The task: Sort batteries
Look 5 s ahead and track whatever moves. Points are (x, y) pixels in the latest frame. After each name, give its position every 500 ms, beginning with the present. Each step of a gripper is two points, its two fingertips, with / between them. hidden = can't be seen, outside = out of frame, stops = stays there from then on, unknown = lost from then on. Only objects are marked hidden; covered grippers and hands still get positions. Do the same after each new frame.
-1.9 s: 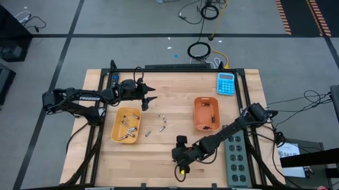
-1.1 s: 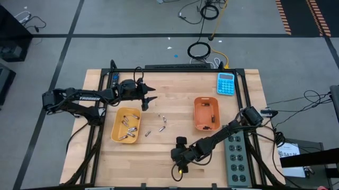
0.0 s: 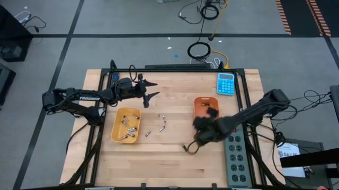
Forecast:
robot's left gripper: (158, 85)/(160, 93) (157, 85)/(159, 93) (157, 85)/(159, 93) (157, 86)/(159, 94) (157, 87)/(158, 94) (157, 87)/(158, 94) (157, 87)/(158, 94) (157, 87)/(158, 94) (157, 87)/(158, 94) (157, 87)/(158, 94) (157, 92)/(158, 99)
robot's right gripper: (197, 122)/(198, 122) (196, 121)/(201, 114) (180, 132)/(182, 124) (181, 149)/(178, 139) (182, 151)/(181, 141) (182, 152)/(184, 143) (184, 149)/(187, 142) (188, 142)/(190, 137) (189, 138)/(189, 137) (185, 136)/(185, 135) (212, 116)/(212, 116)

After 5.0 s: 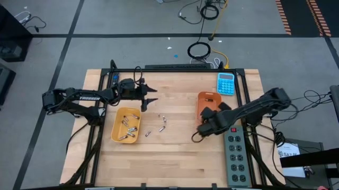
robot's left gripper: (157, 92)/(158, 99) (159, 98)/(159, 106) (157, 102)/(157, 110) (158, 109)/(157, 116) (160, 112)/(158, 119) (162, 112)/(160, 118) (161, 115)/(160, 116) (145, 120)/(145, 121) (130, 121)/(131, 126) (152, 125)/(153, 132) (150, 126)/(151, 132)
robot's right gripper: (212, 116)/(212, 116) (211, 114)/(213, 112) (207, 110)/(209, 107) (192, 98)/(195, 95) (188, 98)/(190, 94) (188, 101)/(190, 98) (186, 100)/(189, 96) (191, 102)/(193, 99) (194, 97)/(196, 93) (193, 98)/(195, 94) (193, 101)/(195, 98)

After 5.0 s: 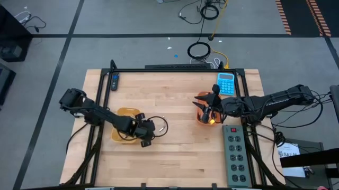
silver battery: (162, 129) (162, 129) (162, 129) hidden hidden hidden (163, 149) (170, 159) hidden hidden hidden
robot's left gripper: (150, 126)/(151, 132) (149, 127)/(150, 133) (155, 130)/(155, 136) (160, 125)/(161, 131) (161, 123)/(163, 129) (161, 129)/(161, 129) (148, 131)/(148, 131) (147, 127)/(147, 128) (149, 109)/(149, 111) (144, 107)/(145, 108) (144, 110)/(145, 112)
robot's right gripper: (193, 101)/(195, 98) (193, 101)/(195, 98) (193, 101)/(195, 98) (193, 101)/(195, 97) (193, 101)/(195, 97) (192, 102)/(194, 98) (192, 102)/(194, 98) (186, 148)/(185, 144) (190, 186)/(190, 186) (184, 187)/(184, 187) (186, 185)/(186, 185)

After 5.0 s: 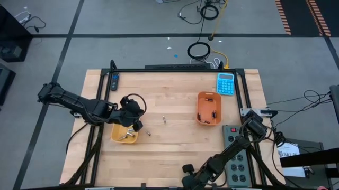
robot's left gripper: (144, 110)/(145, 112) (144, 110)/(145, 111) (143, 93)/(144, 94) (148, 91)/(149, 93) (151, 96)/(152, 97) (152, 102)/(153, 103) (153, 113)/(153, 114) (154, 111)/(154, 112) (154, 109)/(154, 110) stops
robot's right gripper: (186, 185)/(186, 185) (192, 168)/(192, 168) (179, 122)/(179, 122) (174, 90)/(174, 90) (169, 95)/(169, 95) (168, 92)/(168, 92) (175, 101)/(175, 98) (174, 106)/(175, 100) (169, 105)/(170, 100) (174, 103)/(175, 98) (177, 102)/(177, 95)

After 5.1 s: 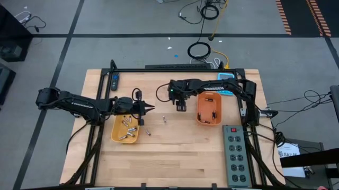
silver battery: hidden hidden hidden hidden hidden (174, 100) hidden hidden hidden (174, 114) (175, 123)
robot's left gripper: (155, 107)/(155, 108) (154, 105)/(154, 106) (154, 105)/(154, 106) (154, 102)/(154, 104) (161, 101)/(162, 104) (172, 97)/(173, 102) (174, 96)/(175, 100) (173, 97)/(174, 100) (172, 102)/(172, 102) (168, 100)/(169, 100) (166, 111)/(166, 114)
robot's right gripper: (177, 102)/(178, 95) (176, 100)/(177, 96) (179, 101)/(178, 95) (178, 101)/(177, 96) (180, 103)/(181, 99) (183, 109)/(184, 105) (183, 113)/(185, 109) (184, 114)/(186, 110) (184, 113)/(186, 109) (181, 115)/(183, 111) (173, 128)/(175, 121)

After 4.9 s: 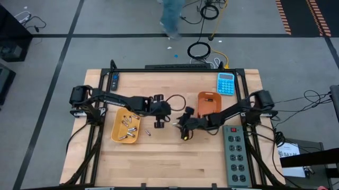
yellow tray: (126, 125) (126, 125) (126, 125) (126, 125) (126, 125) (126, 125) (126, 125) (126, 125) (126, 125) (131, 122) (134, 119)
small silver battery: (130, 119) hidden hidden hidden hidden hidden hidden hidden hidden hidden (139, 114)
silver battery: (175, 123) hidden hidden hidden hidden hidden hidden hidden hidden hidden (145, 115)
robot's left gripper: (166, 110)/(166, 113) (160, 113)/(161, 116) (157, 118)/(157, 121) (150, 124)/(150, 127) (160, 123)/(160, 126) (150, 117)/(150, 121) (141, 110)/(141, 113) (133, 126)/(132, 129) (136, 120)/(136, 123) (146, 110)/(147, 113) (144, 104)/(145, 106)
robot's right gripper: (175, 125)/(177, 118) (175, 132)/(177, 126) (177, 133)/(178, 129) (177, 132)/(177, 131) (172, 128)/(172, 128) (157, 126)/(157, 125) (147, 118)/(147, 117) (138, 121)/(138, 120) (144, 122)/(144, 122) (153, 123)/(153, 123) (153, 115)/(153, 115)

